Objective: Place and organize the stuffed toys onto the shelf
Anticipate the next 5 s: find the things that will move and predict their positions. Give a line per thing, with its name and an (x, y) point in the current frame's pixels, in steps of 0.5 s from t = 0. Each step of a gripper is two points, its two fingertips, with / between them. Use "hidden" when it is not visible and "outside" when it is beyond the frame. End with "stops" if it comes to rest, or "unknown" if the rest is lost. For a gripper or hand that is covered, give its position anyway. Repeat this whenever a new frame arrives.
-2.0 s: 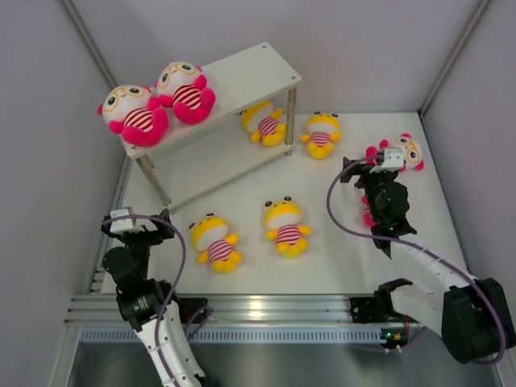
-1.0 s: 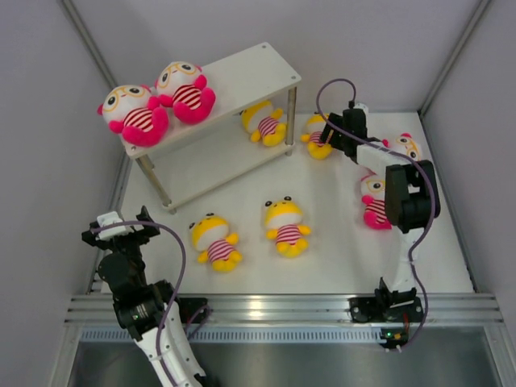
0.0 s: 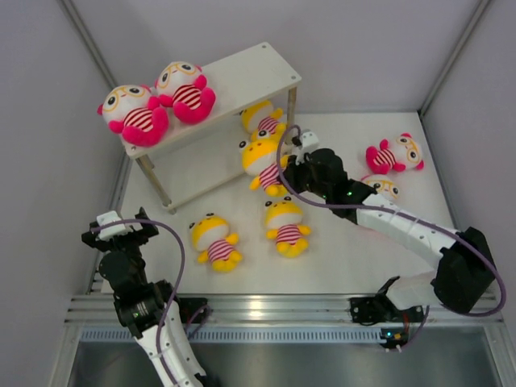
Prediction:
yellow striped plush toy: (264, 164) (227, 149) (232, 142) (238, 139) stops
yellow striped plush toy: (215, 242) (215, 242) (215, 242) (215, 242) (215, 242) (215, 242) (209, 232) (193, 206) (176, 180) (173, 169) (175, 170)
robot's left gripper: (109, 221)/(142, 209) (109, 221)/(142, 209) (111, 220)/(144, 209) (113, 220)/(145, 209) (118, 216)/(151, 209) (103, 206)/(140, 203) (111, 227)/(146, 226) (115, 226)/(150, 226) (115, 226)/(150, 227) (119, 224)/(153, 227) (122, 225)/(155, 228)
robot's right gripper: (278, 176)/(279, 176) (236, 154)/(236, 154) (241, 150)/(245, 148) (240, 151)/(259, 144) (236, 206)/(250, 188) (233, 274)/(243, 255) (232, 258)/(232, 258) (206, 215)/(207, 215) (189, 194)/(189, 194) (187, 195)/(194, 185) (210, 208)/(224, 194)

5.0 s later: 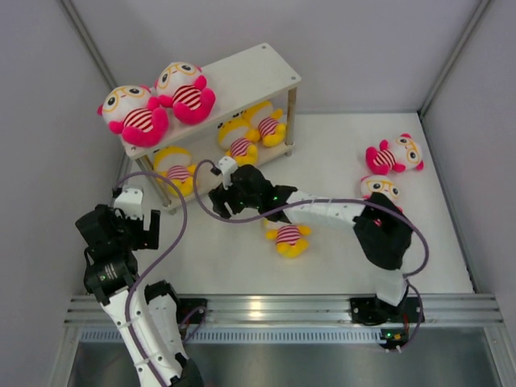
yellow striped plush toy: (286, 227) (286, 227) (285, 226) (248, 192) (217, 166) (206, 154) stops
robot's left gripper: (122, 225)/(155, 228) (124, 224)/(157, 229) (124, 225)/(157, 229) (124, 225)/(157, 229) (123, 225)/(156, 229) (123, 226)/(156, 229) (130, 226)/(162, 232) (137, 229)/(165, 235) (109, 199)/(148, 211) (112, 215)/(151, 222) (110, 219)/(149, 225)
robot's right gripper: (214, 207)/(228, 193) (289, 238)/(310, 231) (297, 243)/(297, 243) (271, 211)/(271, 211) (222, 172)/(222, 172) (219, 167)/(220, 167) (214, 174)/(228, 164) (294, 137)/(316, 135) (391, 148)/(409, 162) (375, 161)/(391, 173) (378, 153)/(388, 160)

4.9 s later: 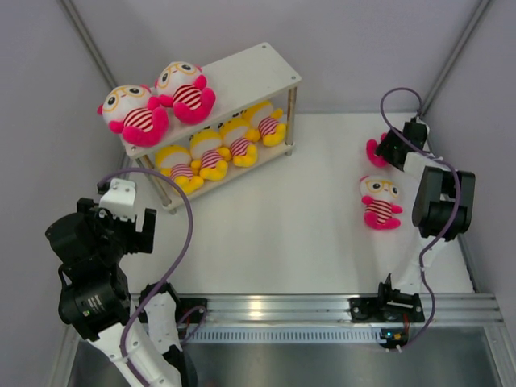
pink plush panda with glasses: (395, 147) (395, 131) (302, 53) (249, 59) (234, 68) (233, 67) (232, 67) (226, 70) stops
robot's left gripper: (110, 219)/(149, 224) (112, 221)/(151, 226) (113, 221)/(151, 227) (113, 223)/(152, 229) (114, 224)/(152, 230) (116, 225)/(154, 231) (116, 226)/(154, 233) (116, 226)/(154, 233) (119, 228)/(156, 234) (124, 238)/(157, 246) (135, 239)/(165, 248)
robot's right gripper: (376, 152)/(390, 160) (382, 138)/(382, 138) (291, 59)/(291, 59) (252, 86)/(252, 86) (239, 101)/(249, 80) (239, 91)/(256, 79) (245, 72)/(246, 72) (237, 78)/(238, 78) (268, 84)/(290, 76) (365, 169)/(393, 182) (377, 218)/(397, 238)

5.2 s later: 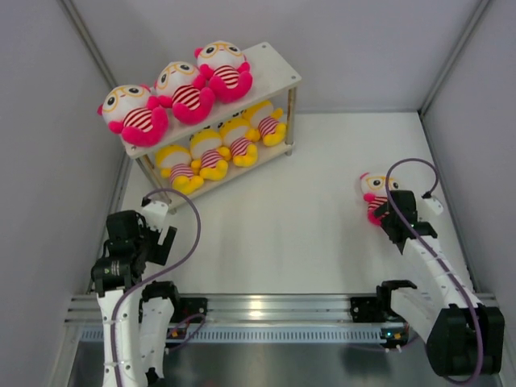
pink plush panda with glasses: (381, 198) (383, 191) (384, 184) (388, 166) (379, 103) (306, 21) (266, 46) (264, 52) (269, 53) (274, 52) (274, 53)
robot's left gripper: (132, 239)/(163, 248) (132, 240)/(162, 250) (130, 237)/(160, 247) (125, 233)/(155, 244) (136, 231)/(165, 243) (140, 230)/(168, 241) (139, 226)/(167, 239) stops
robot's right gripper: (383, 215)/(399, 235) (381, 203)/(396, 221) (390, 197)/(404, 220) (387, 202)/(387, 202) (381, 86)/(381, 86) (278, 45)/(278, 45) (256, 70)/(256, 70) (257, 75)/(257, 75) (260, 75)/(267, 84) (265, 79)/(275, 89) (296, 62)/(311, 74)

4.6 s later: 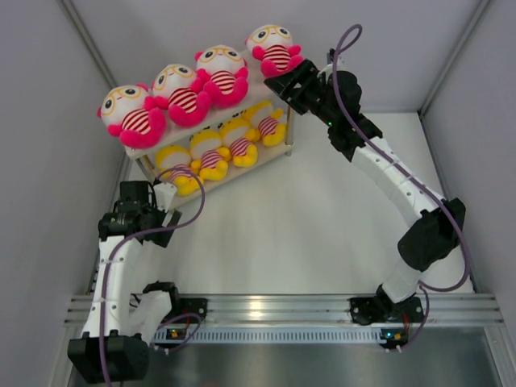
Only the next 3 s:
pink plush panda with glasses: (273, 52) (274, 53) (275, 52) (268, 54) (264, 56) stops
robot's right gripper: (267, 80)/(279, 90) (299, 48)/(315, 60) (288, 60)/(297, 67) (286, 61)/(288, 62) (277, 62)/(288, 65) (294, 63)/(318, 66) (341, 159)/(370, 161)

